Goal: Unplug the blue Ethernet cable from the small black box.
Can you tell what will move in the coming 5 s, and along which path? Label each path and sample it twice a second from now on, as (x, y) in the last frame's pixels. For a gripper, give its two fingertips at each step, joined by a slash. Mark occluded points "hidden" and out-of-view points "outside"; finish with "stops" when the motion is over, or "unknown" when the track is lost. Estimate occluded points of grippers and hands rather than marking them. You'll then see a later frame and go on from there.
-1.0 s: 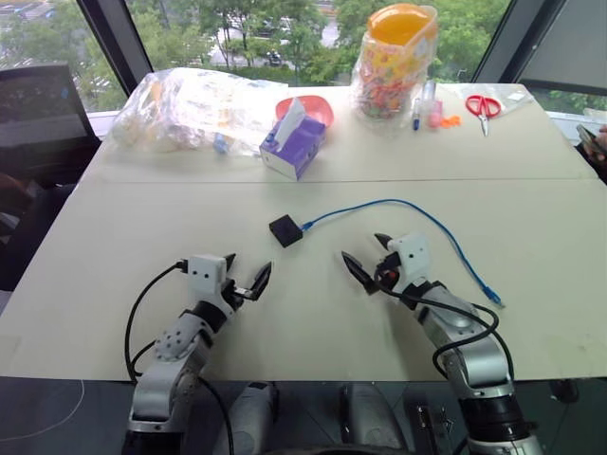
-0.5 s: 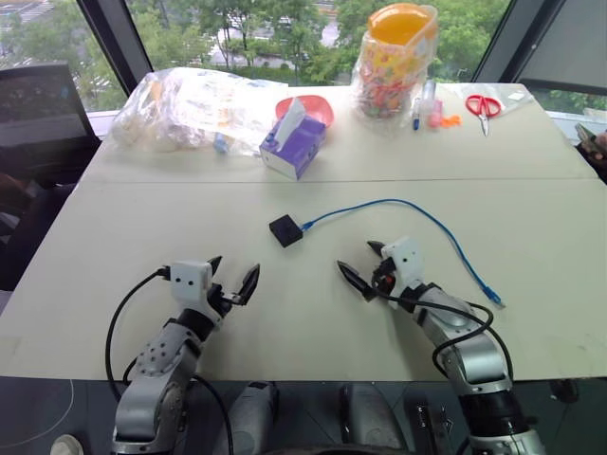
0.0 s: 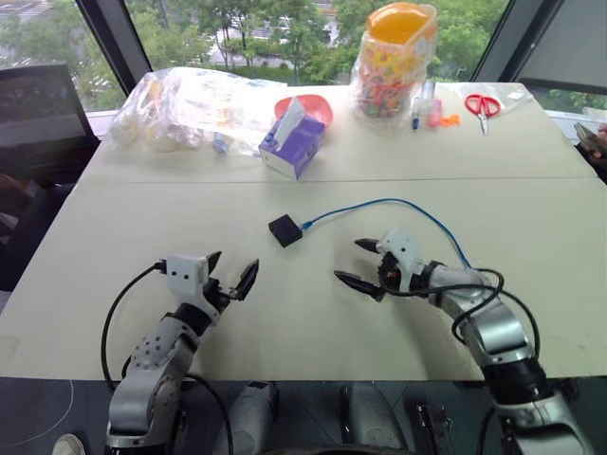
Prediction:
small black box: (285, 230) (282, 230) (277, 230) (274, 231) (288, 202) (291, 207) (285, 201) (284, 209) (279, 214) (270, 236) (268, 232)
blue Ethernet cable: (421, 210) (417, 209) (412, 207) (409, 207) (415, 202) (417, 205) (414, 211) (413, 212) (410, 212) (402, 218) (399, 220)
left gripper: (222, 251)/(258, 259) (228, 243)/(264, 254) (219, 254)/(258, 264) (210, 260)/(249, 268) (199, 220)/(237, 230) (245, 206)/(275, 221) (269, 200)/(297, 219) (287, 204)/(300, 214) (283, 209)/(295, 220) (274, 232)/(285, 244) (271, 227)/(283, 241)
right gripper: (334, 272)/(354, 242) (304, 237)/(299, 197) (302, 237)/(287, 212) (294, 228)/(289, 223) (306, 201)/(304, 195) (309, 204)/(312, 198) (305, 197)/(309, 191) (303, 204)/(306, 198) (297, 220)/(303, 185) (312, 249)/(305, 203) (309, 253)/(298, 209)

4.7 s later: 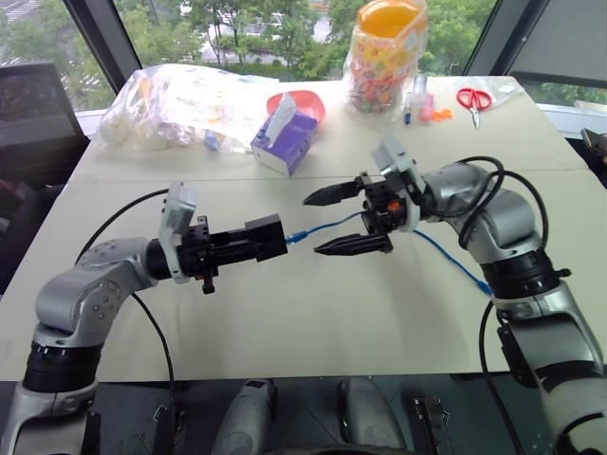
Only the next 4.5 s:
right gripper: (314, 249)/(303, 203) (305, 256)/(295, 214) (299, 259)/(290, 221) (298, 255)/(290, 224) (296, 246)/(293, 231) (297, 245)/(295, 237) (301, 250)/(298, 236) (314, 248)/(312, 230) (334, 237)/(338, 222) (340, 231)/(346, 217)

